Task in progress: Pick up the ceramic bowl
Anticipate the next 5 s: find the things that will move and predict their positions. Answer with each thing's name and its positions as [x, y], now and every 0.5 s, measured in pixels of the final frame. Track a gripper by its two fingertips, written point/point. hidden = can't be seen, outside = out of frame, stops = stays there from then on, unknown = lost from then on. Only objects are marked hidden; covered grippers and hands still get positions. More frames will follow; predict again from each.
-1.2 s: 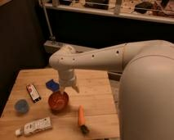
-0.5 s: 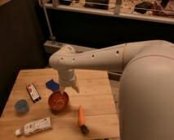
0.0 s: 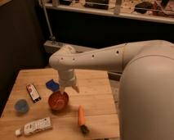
robot's right gripper: [61, 92]/[78, 90] [61, 92]/[78, 90] [61, 92]/[78, 90] [61, 92]/[78, 90] [61, 93]/[78, 91] [62, 93]/[78, 92] [60, 96]/[76, 95] [60, 99]/[75, 97] [59, 101]/[74, 99] [63, 101]/[69, 100] [65, 99]/[66, 99]

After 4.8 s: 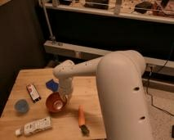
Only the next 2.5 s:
red ceramic bowl: [56, 102] [57, 102] [60, 99] [60, 97] stops
robot's right gripper: [65, 100]/[66, 100] [66, 98]/[67, 98] [68, 95]/[69, 95] [68, 94]/[70, 94] stops

